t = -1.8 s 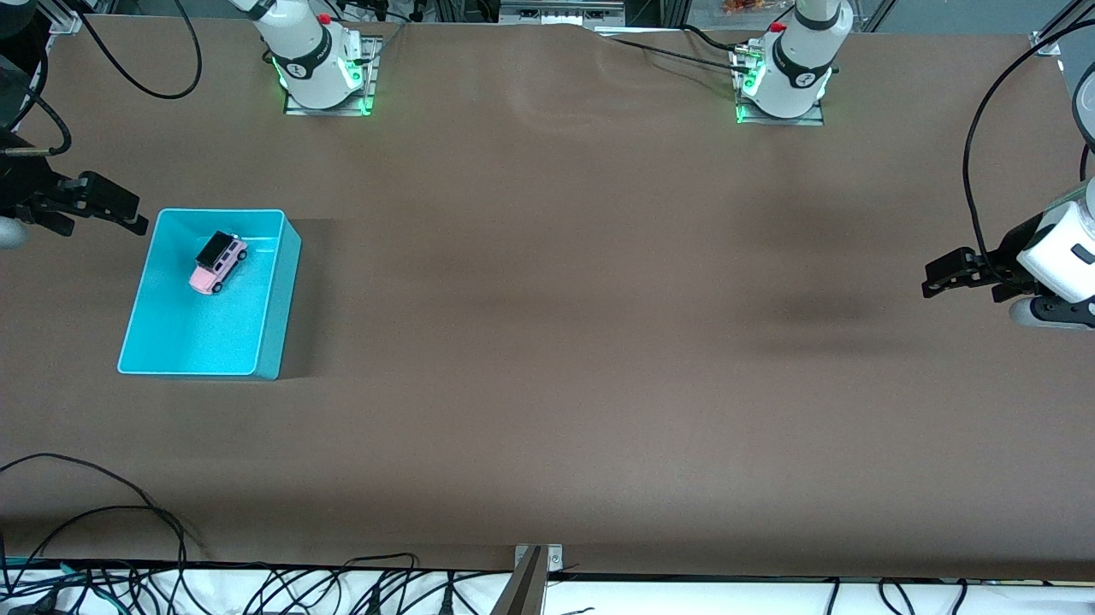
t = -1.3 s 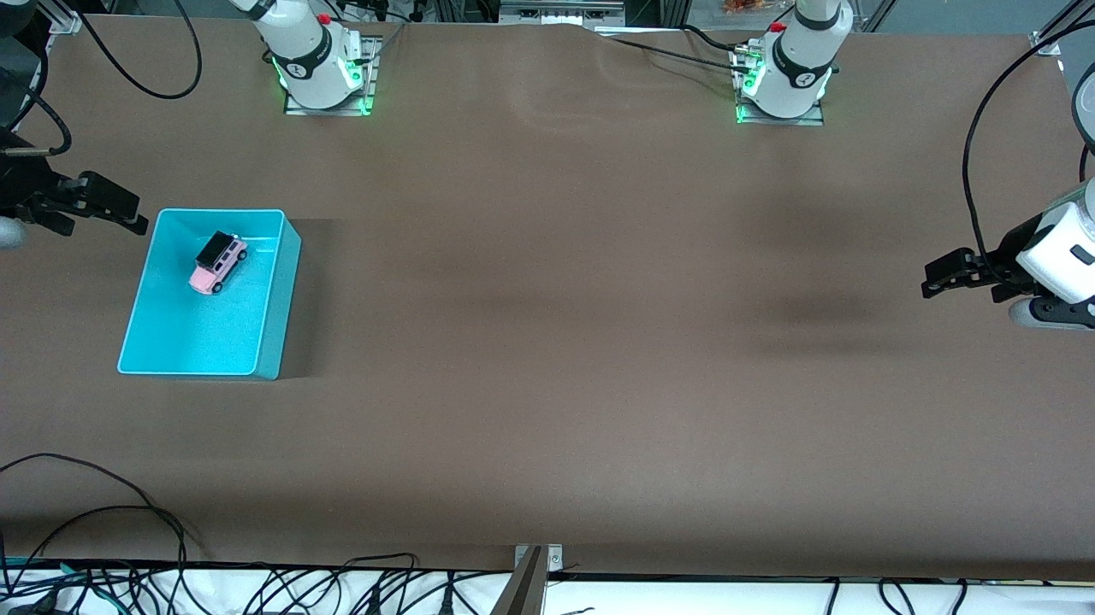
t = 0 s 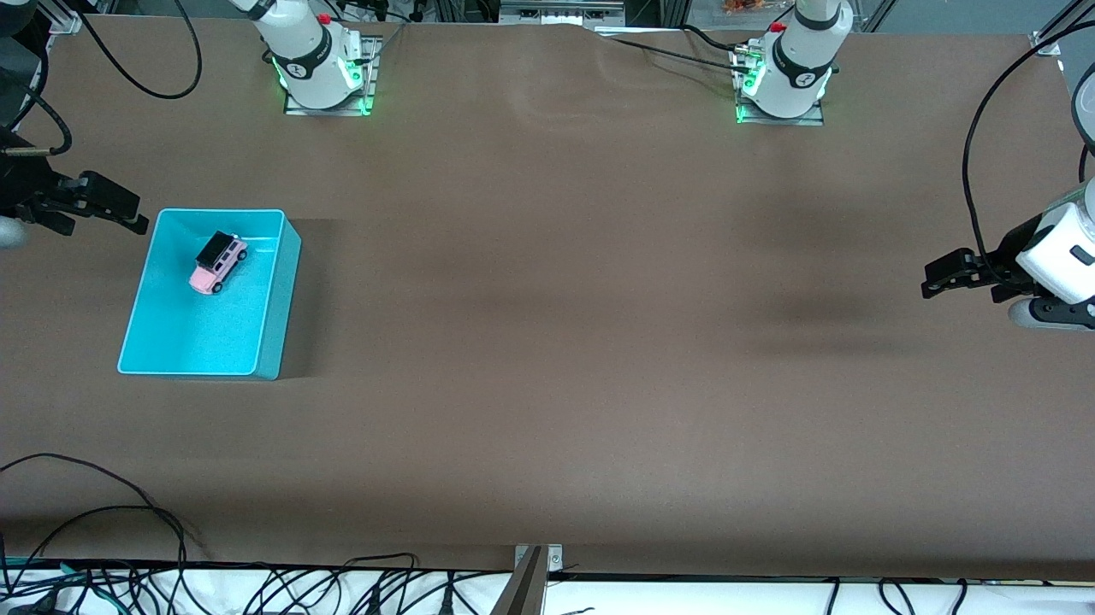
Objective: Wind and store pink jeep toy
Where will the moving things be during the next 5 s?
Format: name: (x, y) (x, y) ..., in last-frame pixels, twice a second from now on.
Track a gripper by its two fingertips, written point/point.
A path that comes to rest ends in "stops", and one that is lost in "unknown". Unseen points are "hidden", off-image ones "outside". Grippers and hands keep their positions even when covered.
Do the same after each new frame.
robot's left gripper: (927, 291)/(991, 295) (929, 290)/(993, 294) (929, 285)/(993, 290) (936, 274)/(1002, 279) (938, 261)/(1004, 266) stops

